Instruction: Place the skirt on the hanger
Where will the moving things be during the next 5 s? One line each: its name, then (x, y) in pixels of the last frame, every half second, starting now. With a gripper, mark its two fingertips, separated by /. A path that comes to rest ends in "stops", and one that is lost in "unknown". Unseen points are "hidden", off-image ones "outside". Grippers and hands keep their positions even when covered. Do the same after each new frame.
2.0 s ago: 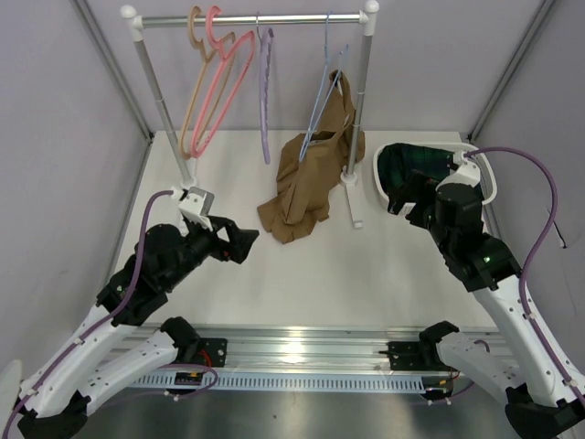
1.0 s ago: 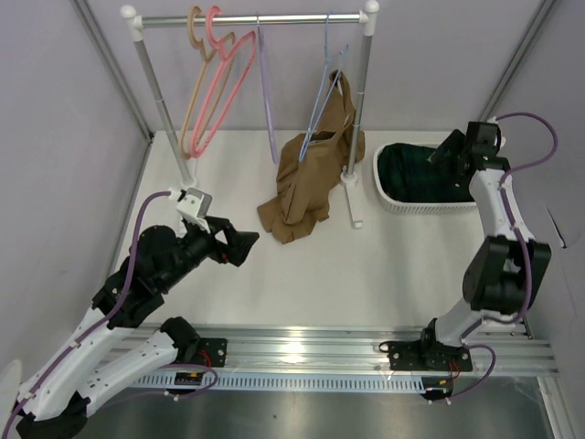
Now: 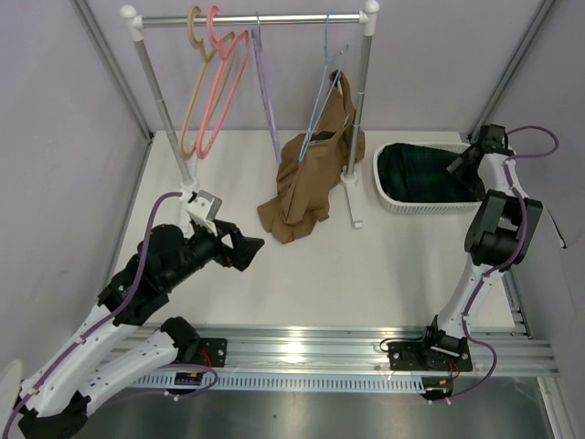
dark green plaid skirt: (430, 174) (430, 174) (440, 153) (431, 141) (387, 174) (345, 217) (335, 224) (335, 224) (333, 224) (330, 227) (328, 229)
robot's left gripper: (238, 226)/(264, 240) (238, 226)/(263, 240) (234, 225)/(260, 239) (233, 225)/(259, 239) (234, 224)/(260, 239) (248, 235)/(271, 249) (268, 263)/(289, 270) (277, 258)/(299, 264) (273, 257)/(294, 261) (277, 253)/(277, 253) (263, 255)/(263, 255)
robot's right gripper: (453, 179)/(472, 196) (458, 176)/(459, 176) (459, 106)/(459, 106) (456, 71)/(457, 71) (404, 103)/(404, 103) (332, 207)/(332, 207) (312, 214)/(312, 214) (303, 207)/(303, 207) (298, 210)/(299, 210) (294, 215)/(295, 215) (308, 247)/(329, 249)

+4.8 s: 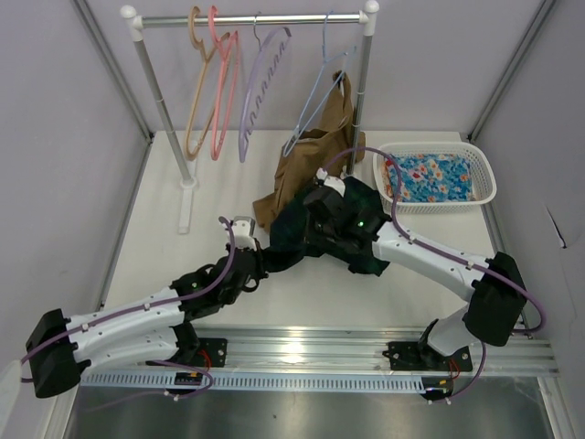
dark green plaid skirt: (329, 229) (326, 230) (326, 229) (327, 226) (320, 227) (297, 255) (304, 280) stops
robot's left gripper: (266, 252)/(266, 252) (258, 253)/(258, 253) (254, 252)/(254, 252) (255, 251)/(255, 251) (228, 206)/(228, 206) (231, 199)/(231, 199) (254, 261)/(254, 261) (257, 257)/(264, 257) (246, 245)/(263, 246) (237, 181)/(256, 192) (241, 59)/(270, 68)
robot's right gripper: (304, 233)/(308, 233) (325, 246)/(348, 248) (370, 247)/(392, 254) (377, 240)/(378, 240) (393, 177)/(393, 177) (382, 176)/(382, 176) (383, 259)/(383, 259) (371, 249)/(389, 257) (375, 234)/(396, 244) (375, 222)/(396, 232) (368, 215)/(390, 224)

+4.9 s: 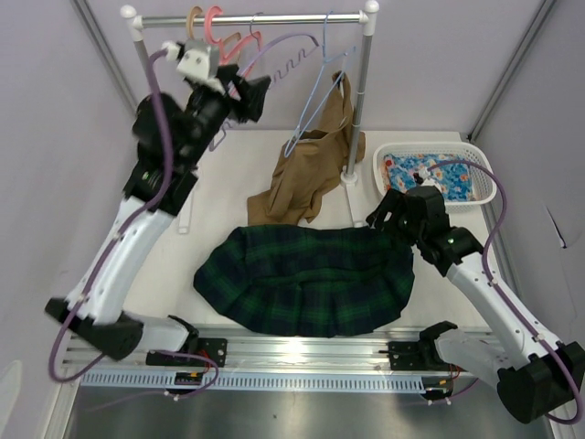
purple notched hanger: (260, 83) (260, 83) (260, 83) (260, 83) (262, 82) (264, 80) (257, 88) (250, 96) (245, 100) (252, 89) (260, 78)
white and silver clothes rack: (261, 110) (261, 110) (261, 110) (261, 110) (261, 110) (261, 110) (259, 114) (257, 118) (254, 123) (255, 115) (256, 108)
robot's left gripper: (238, 66)/(267, 77) (241, 47)/(267, 56) (246, 55)/(268, 65) (253, 60)/(265, 65) (256, 62)/(264, 66) (261, 65)/(262, 66) (255, 47)/(256, 47) (254, 69)/(255, 70) (238, 85)/(240, 85) (254, 65)/(255, 66) (255, 60)/(257, 60)

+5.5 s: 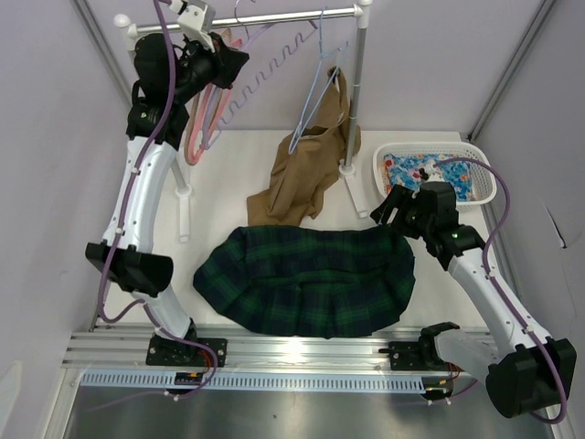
purple notched hanger: (254, 70) (244, 96) (232, 138) (223, 217) (236, 265) (258, 291) (277, 286) (282, 276) (284, 270) (287, 264) (289, 261)
robot's left gripper: (245, 54)/(247, 54) (248, 85)/(250, 86) (226, 120)/(227, 120) (217, 213)/(218, 213) (230, 262)/(232, 263) (251, 277)/(252, 278) (278, 272)/(279, 274) (287, 264)/(288, 265) (288, 254)/(289, 255) (290, 249)/(291, 249) (292, 249)/(293, 250)
robot's right gripper: (373, 214)/(394, 222) (373, 215)/(393, 223) (372, 217)/(392, 225) (371, 223)/(389, 229) (377, 245)/(388, 249) (381, 253)/(391, 256) (385, 253)/(395, 257) (385, 255)/(396, 259) (380, 263)/(392, 266) stops

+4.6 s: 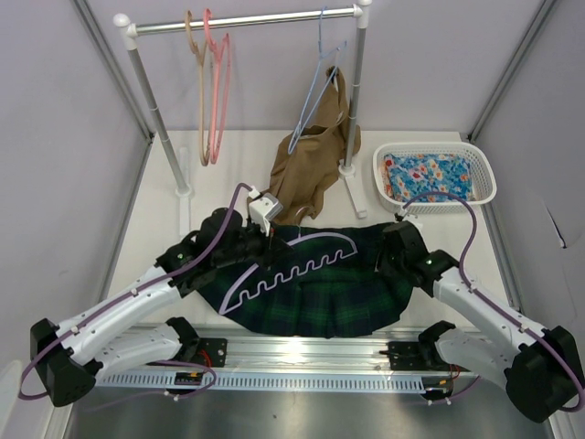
dark green plaid skirt: (304, 279) (304, 279) (304, 279) (305, 279) (307, 279) (308, 278) (311, 277) (315, 277) (318, 277) stops
purple notched hanger: (288, 262) (289, 260) (290, 258) (292, 260) (294, 266) (293, 263) (298, 259) (306, 258) (313, 255) (319, 254) (321, 257)
robot's left gripper: (291, 248)/(292, 249) (292, 249)/(293, 250) (295, 240)/(296, 241) (297, 242)/(298, 243) (296, 256)/(297, 257) (295, 247)/(296, 248) (302, 243)/(303, 244) (308, 248)/(309, 250) (317, 246)/(318, 247) (322, 242)/(323, 244) (324, 247)/(325, 248)
robot's right gripper: (377, 263)/(389, 266) (376, 262)/(390, 264) (375, 263)/(388, 264) (377, 256)/(385, 257) (375, 241)/(379, 241) (377, 233)/(377, 233) (377, 227)/(377, 227) (374, 220)/(374, 220) (373, 217)/(373, 217) (375, 225)/(375, 225) (364, 241)/(378, 241)

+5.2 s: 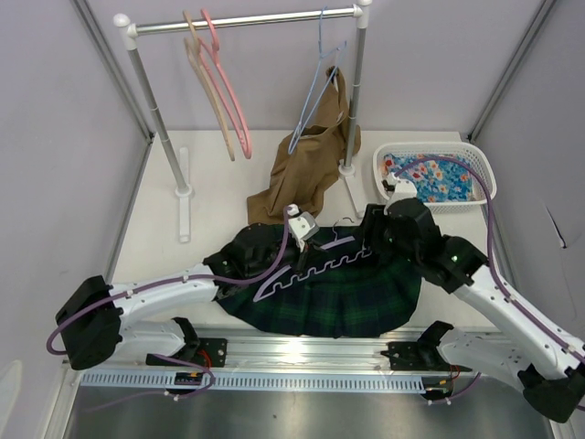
purple notched hanger: (323, 259) (324, 259) (324, 259) (325, 260) (326, 261) (331, 262) (334, 258) (337, 252) (339, 251) (342, 249) (340, 245)
robot's left gripper: (326, 249)/(327, 251) (326, 250)/(327, 251) (327, 251)/(328, 252) (328, 250)/(329, 251) (329, 250)/(330, 251) (306, 224)/(319, 235) (245, 238)/(261, 239) (250, 279)/(265, 281) (256, 277)/(271, 279) (264, 275)/(264, 275) (266, 262)/(266, 262)
robot's right gripper: (355, 233)/(371, 232) (341, 238)/(358, 233) (326, 239)/(342, 231) (328, 240)/(342, 235) (337, 236)/(337, 236) (343, 236)/(343, 236) (347, 233)/(347, 233) (351, 228)/(351, 228) (353, 227)/(353, 227) stops

